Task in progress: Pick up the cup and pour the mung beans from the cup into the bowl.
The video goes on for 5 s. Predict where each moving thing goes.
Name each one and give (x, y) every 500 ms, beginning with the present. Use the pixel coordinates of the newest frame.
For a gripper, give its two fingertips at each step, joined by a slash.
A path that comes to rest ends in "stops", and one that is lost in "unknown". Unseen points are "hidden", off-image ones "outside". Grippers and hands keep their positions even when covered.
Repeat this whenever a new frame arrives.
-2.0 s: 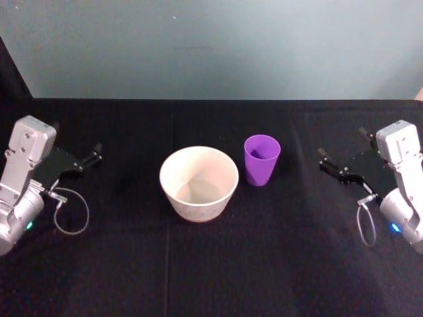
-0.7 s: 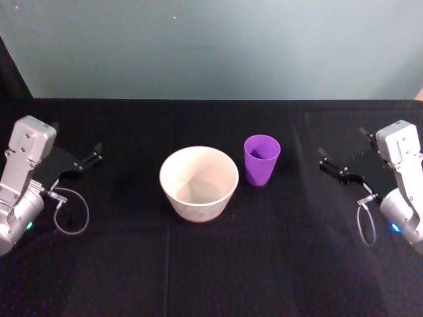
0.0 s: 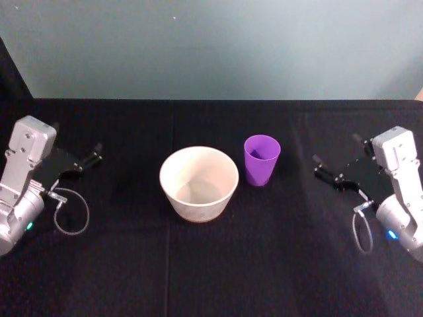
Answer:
purple plastic cup: (260, 160) (260, 160) (260, 160) (260, 160) (260, 160) (260, 160) (259, 159) (260, 160) (260, 160) (260, 159) (263, 148)
robot's right gripper: (316, 161)/(353, 140) (280, 175)/(314, 153) (257, 175)/(289, 154) (246, 169)/(277, 149) (239, 165)/(270, 146) (238, 165)/(268, 146) (237, 163)/(267, 144) (239, 164)/(268, 145) (239, 165)/(269, 145) (242, 162)/(267, 146) (246, 149)/(269, 134)

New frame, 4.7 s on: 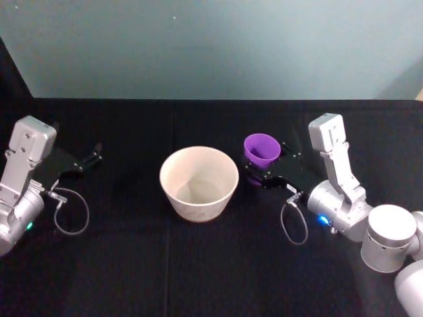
purple plastic cup: (260, 159) (264, 140) (265, 131) stops
robot's right gripper: (243, 161)/(266, 146) (247, 140)/(271, 125) (247, 129)/(270, 114) stops

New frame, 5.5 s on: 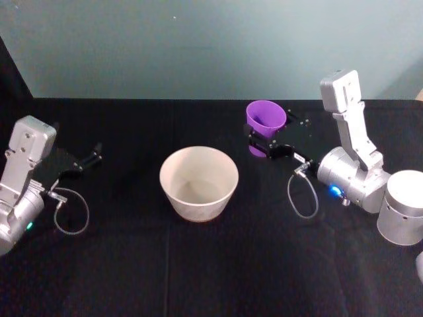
purple plastic cup: (264, 128) (264, 128) (264, 128) (263, 128) (260, 127) (251, 127) (241, 128) (232, 130) (225, 136) (223, 141) (222, 143)
robot's right gripper: (246, 130)/(270, 114) (246, 130)/(270, 114) (246, 130)/(270, 114) (246, 130)/(270, 114) (244, 131)/(267, 114) (232, 134)/(253, 108) (223, 140)/(237, 111) (220, 143)/(226, 112) (216, 150)/(216, 120) (215, 156)/(211, 127) (217, 157)/(211, 129)

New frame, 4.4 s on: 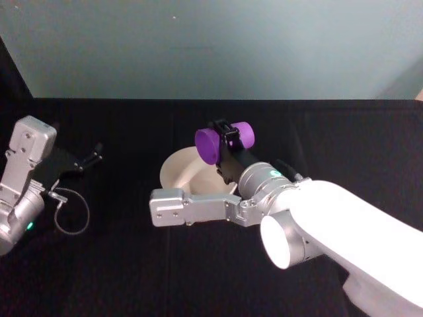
green mung beans: hidden hidden hidden (207, 161) (206, 162) (205, 164) (204, 168) (202, 175) (200, 180) (199, 185) (198, 189)
robot's right gripper: (216, 155)/(212, 126) (217, 157)/(211, 129) (216, 158)/(209, 130) (214, 159)/(207, 132) (215, 160)/(207, 132) (214, 161)/(205, 134) (214, 161)/(205, 134) (214, 160)/(204, 134) stops

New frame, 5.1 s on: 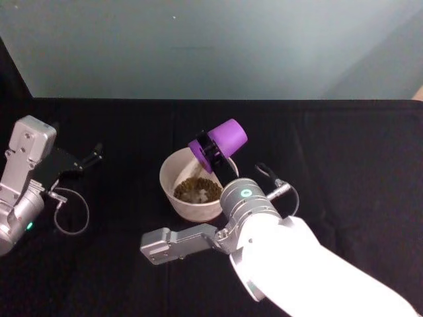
purple plastic cup: (217, 145) (217, 143) (216, 142) (229, 127) (249, 115) (256, 113) (259, 114) (263, 122) (269, 133) (271, 146) (268, 154)
robot's right gripper: (216, 157)/(200, 134) (217, 155)/(197, 135) (217, 153)/(196, 134) (220, 140)/(215, 111) (239, 125)/(253, 95) (245, 122)/(267, 96) (245, 122)/(267, 97) (248, 128)/(270, 104) (252, 136)/(275, 119) (253, 148)/(276, 135) (251, 153)/(272, 142)

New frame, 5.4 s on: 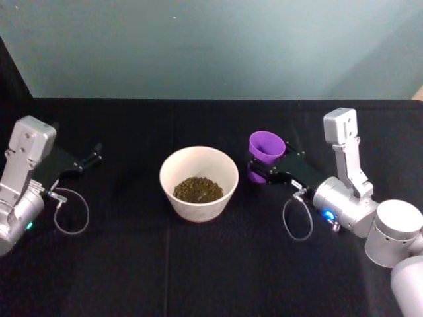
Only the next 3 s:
robot's right gripper: (247, 157)/(269, 145) (250, 145)/(281, 128) (275, 111)/(312, 95) (311, 116)/(349, 102) (307, 138)/(343, 124) stops

